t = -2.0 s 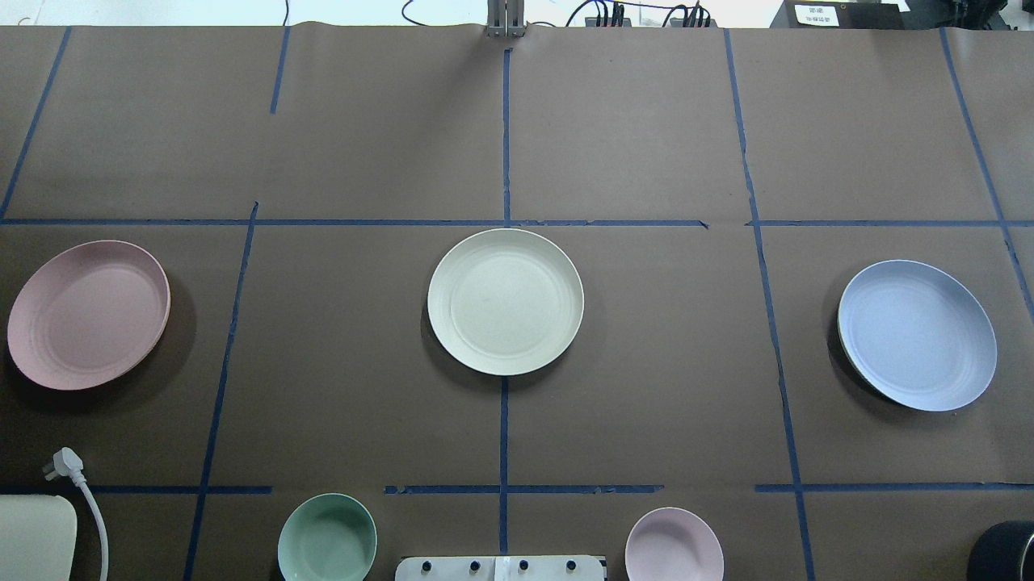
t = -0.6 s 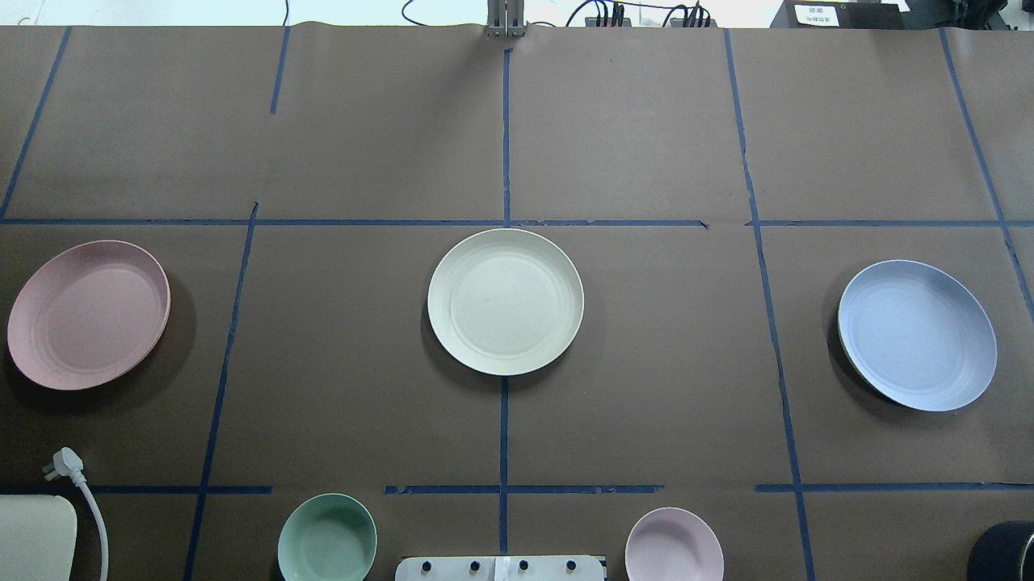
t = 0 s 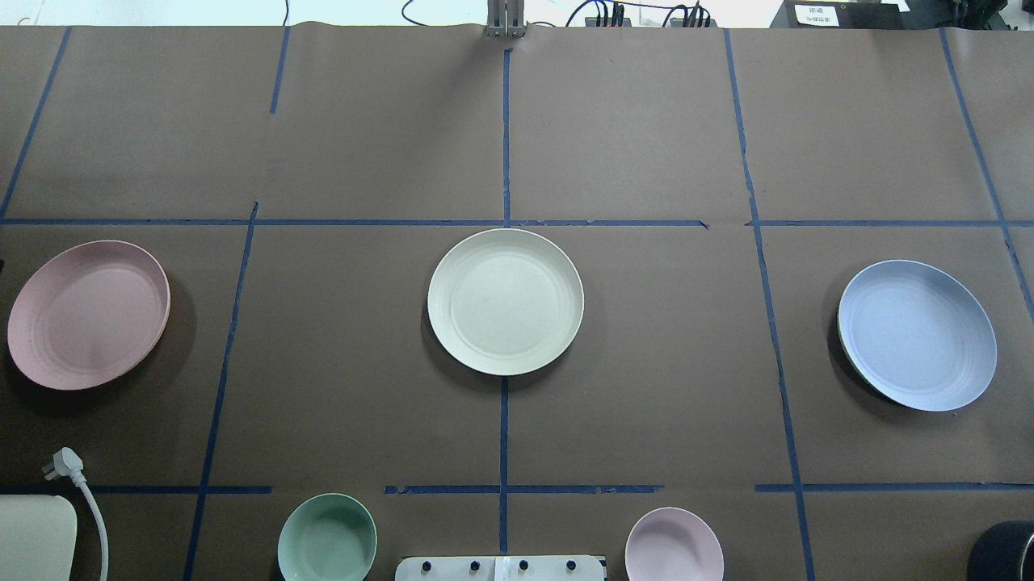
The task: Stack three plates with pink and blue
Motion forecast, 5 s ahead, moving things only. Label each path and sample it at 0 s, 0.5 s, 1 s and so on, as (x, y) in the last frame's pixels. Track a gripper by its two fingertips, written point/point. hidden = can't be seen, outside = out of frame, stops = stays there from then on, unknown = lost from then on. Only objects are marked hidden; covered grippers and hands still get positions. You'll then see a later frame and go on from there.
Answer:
pink plate: (89, 315) (89, 315) (95, 314) (220, 301) (344, 288) (468, 275) (483, 282) (494, 291) (504, 299) stops
robot's left gripper: outside outside/(43, 298) (21, 304)/(36, 302) (66, 291)/(68, 290) (223, 248)/(225, 247) (386, 284)/(388, 283) (425, 308)/(432, 306) (372, 300)/(418, 293) (158, 240)/(222, 252) outside outside

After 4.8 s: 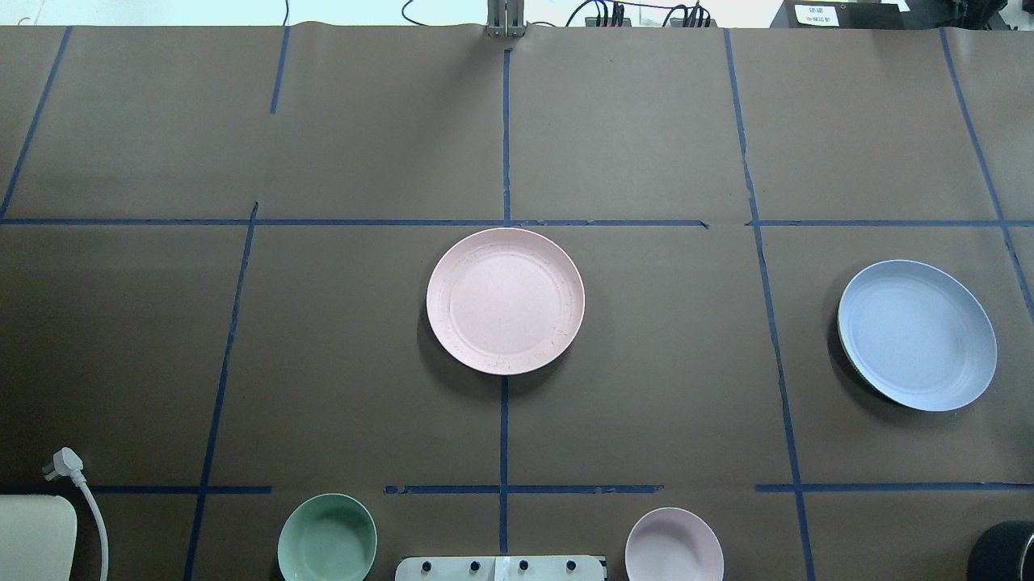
blue plate: (916, 334) (916, 334) (916, 334) (916, 334) (898, 330) (832, 308) (666, 243) (599, 266) (532, 289) (506, 299) (506, 299)
robot's right gripper: outside (1022, 329)/outside (977, 335)/(1029, 337) (972, 340)/(997, 340) (970, 334)/(973, 334) (892, 286)/(894, 286) (725, 252)/(727, 253) (601, 295)/(605, 296) (570, 308)/(581, 312) (581, 268)/(634, 287) (730, 203)/(791, 209)

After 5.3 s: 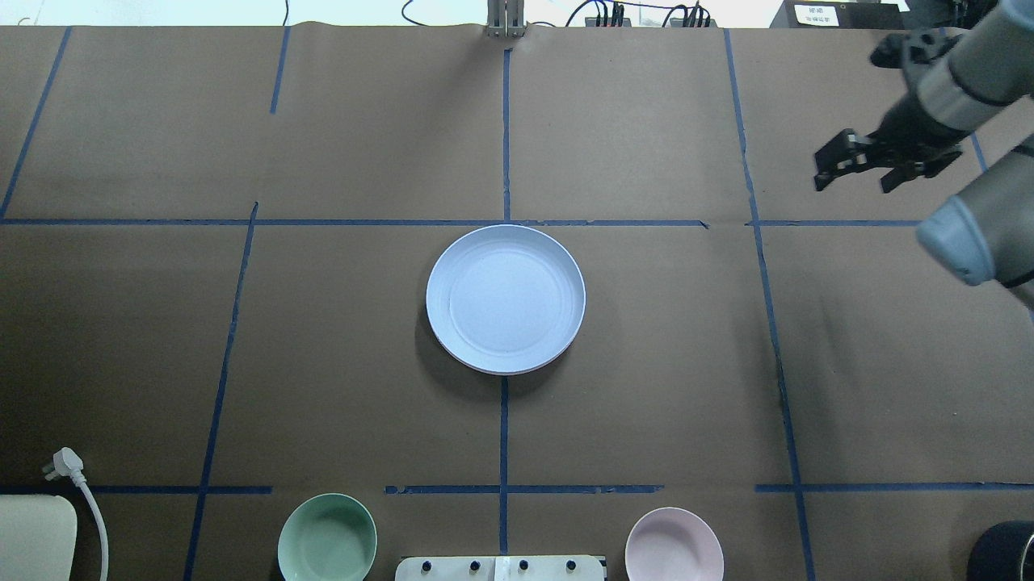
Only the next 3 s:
robot's right gripper: (898, 191)/(959, 188) outside outside outside outside stops

